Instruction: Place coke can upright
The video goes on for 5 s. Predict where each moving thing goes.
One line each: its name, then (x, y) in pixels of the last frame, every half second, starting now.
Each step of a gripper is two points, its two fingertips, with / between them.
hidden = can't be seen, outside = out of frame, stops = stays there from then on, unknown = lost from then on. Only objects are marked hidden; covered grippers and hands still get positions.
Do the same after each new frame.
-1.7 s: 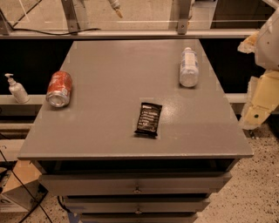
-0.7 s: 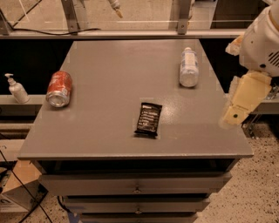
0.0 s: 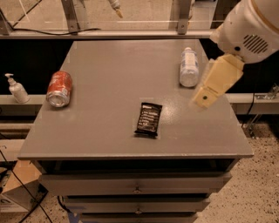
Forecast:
robot gripper: (195, 107)/(211, 37) (174, 99)/(193, 33) (153, 95)/(174, 32) (126, 92)/(150, 31) (87, 89)/(113, 30) (81, 90)/(107, 32) (66, 89)/(95, 35) (51, 87)/(84, 40) (43, 84)/(80, 44) (38, 84)/(79, 48) (32, 84)/(79, 53)

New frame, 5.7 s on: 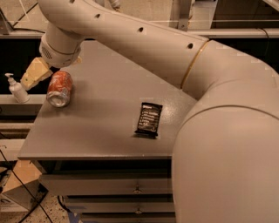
red coke can: (59, 89) (59, 89) (59, 89) (60, 88) (63, 84) (67, 76) (71, 69) (74, 66) (72, 64) (70, 60) (70, 56)
robot gripper: (24, 86)/(79, 61) (28, 90)/(78, 69) (32, 94)/(76, 77) (41, 90)/(71, 75) (45, 81)/(67, 68) (46, 73)/(64, 61) (48, 66)/(63, 52) (49, 64)/(59, 47) (47, 65)/(51, 43) (45, 63)/(47, 40) (45, 61)/(44, 36)

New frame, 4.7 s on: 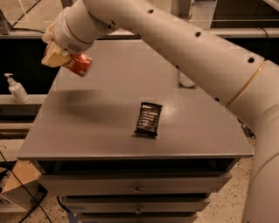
red coke can: (69, 59) (70, 55) (74, 53) (80, 52) (86, 52) (92, 52) (102, 54) (104, 55) (107, 56) (113, 58) (116, 62)
robot gripper: (44, 63)/(45, 38) (45, 60)/(44, 34) (51, 58)/(49, 32) (58, 55)/(58, 30) (64, 52)/(68, 28) (71, 50)/(76, 27) (82, 49)/(89, 29) (85, 50)/(94, 29) (88, 50)/(99, 30) (95, 51)/(106, 32) (100, 54)/(111, 36)

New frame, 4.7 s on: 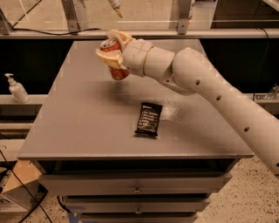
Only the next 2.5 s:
red coke can: (115, 59) (117, 63) (120, 67) (122, 70) stops
robot gripper: (97, 52)/(108, 34) (101, 55)/(112, 37) (104, 58)/(115, 42) (107, 61)/(119, 45) (106, 64)/(121, 46) (105, 67)/(122, 46)

